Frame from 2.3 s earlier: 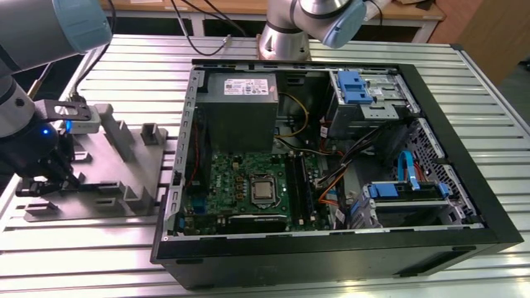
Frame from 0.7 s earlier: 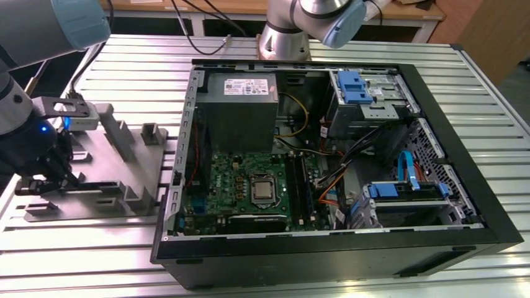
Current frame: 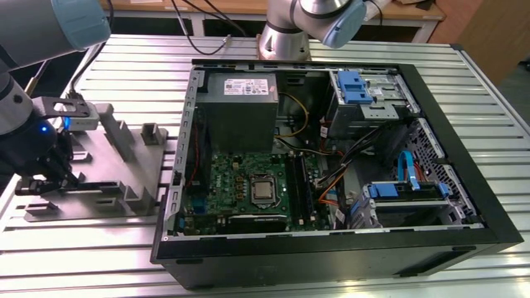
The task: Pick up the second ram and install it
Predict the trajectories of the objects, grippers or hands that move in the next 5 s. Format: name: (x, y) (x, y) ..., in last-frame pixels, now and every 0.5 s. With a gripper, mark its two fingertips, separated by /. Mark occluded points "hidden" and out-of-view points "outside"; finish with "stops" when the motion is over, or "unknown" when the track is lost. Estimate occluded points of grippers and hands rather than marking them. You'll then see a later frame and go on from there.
black RAM stick: (78, 187) (78, 187) (77, 187) (77, 187) (78, 187) (76, 186) (73, 183) (70, 180) (68, 178) (65, 175) (62, 171)
gripper: (71, 185)/(70, 186) (71, 185)/(70, 186) (71, 185)/(71, 185) (71, 185)/(71, 185) (71, 185)/(70, 186) (70, 184)/(70, 185) (66, 181)/(66, 181) (63, 178)/(63, 178) (62, 176)/(62, 177) (61, 174)/(60, 175) (57, 171)/(57, 172)

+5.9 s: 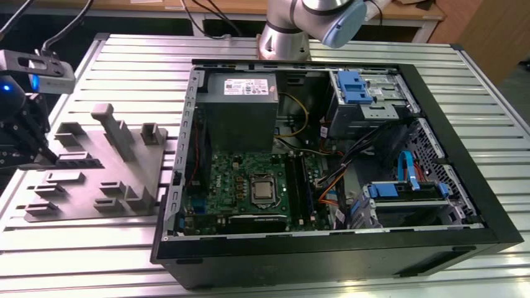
black RAM stick: (56, 165) (52, 160) (48, 156) (43, 150) (37, 142) (30, 135) (23, 127) (16, 120) (12, 114) (9, 107) (7, 102)
gripper: (48, 162)/(48, 163) (43, 157)/(43, 158) (38, 152)/(38, 153) (32, 146)/(31, 147) (24, 139)/(24, 140) (16, 131)/(15, 132) (8, 123)/(7, 124) outside outside outside outside

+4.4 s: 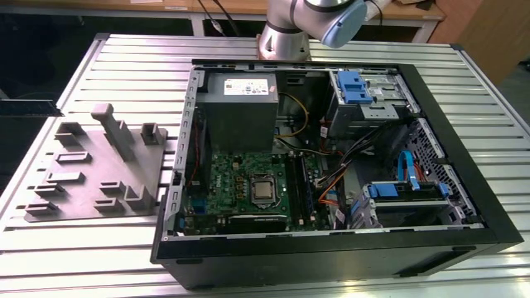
black RAM stick: (10, 108) (7, 103) (5, 97) (3, 93) (3, 91) (3, 91) (5, 91) (10, 91) (21, 91) (36, 91) (51, 91)
gripper: outside outside outside outside outside outside outside outside outside (16, 84)/(15, 84) (35, 84)/(34, 85)

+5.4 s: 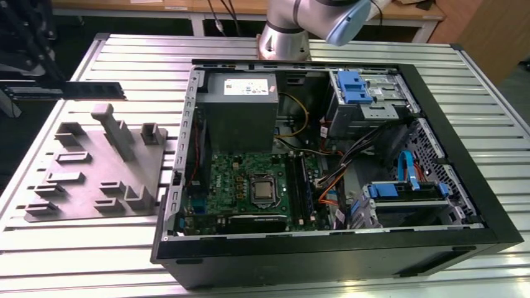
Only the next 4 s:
black RAM stick: (64, 91) (79, 91) (97, 91) (117, 91) (138, 91) (156, 92) (178, 92) (197, 92) (214, 92)
gripper: (51, 84)/(50, 85) (71, 84)/(70, 85) (91, 85)/(91, 86) (111, 85)/(110, 86) (131, 85)/(130, 86) (150, 86)/(150, 86) (169, 86)/(169, 87) (189, 86)/(189, 87) (206, 86)/(206, 87)

